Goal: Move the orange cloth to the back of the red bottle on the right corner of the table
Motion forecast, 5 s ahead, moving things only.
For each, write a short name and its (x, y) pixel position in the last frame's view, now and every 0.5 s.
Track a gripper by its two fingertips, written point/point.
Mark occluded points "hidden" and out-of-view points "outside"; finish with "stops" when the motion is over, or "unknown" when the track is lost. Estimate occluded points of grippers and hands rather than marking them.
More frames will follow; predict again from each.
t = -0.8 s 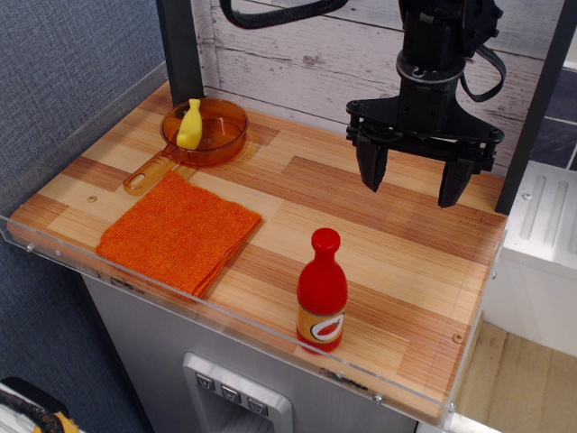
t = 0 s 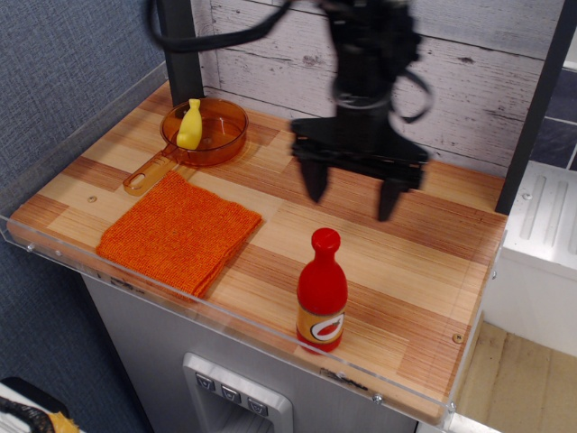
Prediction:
orange cloth: (179, 235) (179, 235) (179, 235) (179, 235) (208, 232) (243, 228) (294, 226) (359, 215) (405, 205) (416, 207) (416, 209)
black robot gripper: (316, 202)/(383, 220) (226, 210)/(278, 224) (178, 211)/(200, 217) (164, 227)/(173, 230) (196, 232)/(206, 233) (236, 230)/(246, 231) (289, 230)/(300, 229) (352, 217)/(363, 217) (397, 205)/(407, 205) (402, 198)/(425, 198) (391, 186)/(435, 185)

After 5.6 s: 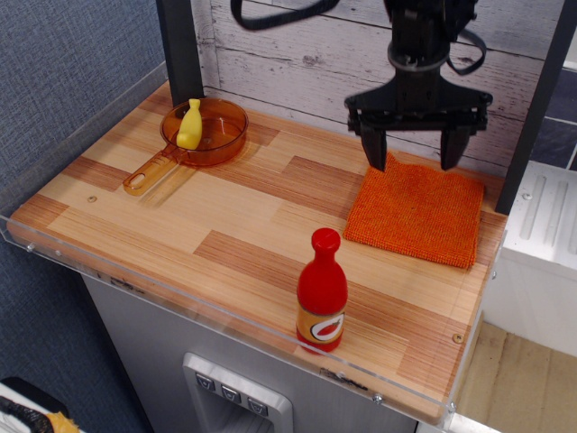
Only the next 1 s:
black robot gripper: (379, 170)/(447, 170) (313, 135)/(378, 135) (246, 100)/(310, 100)

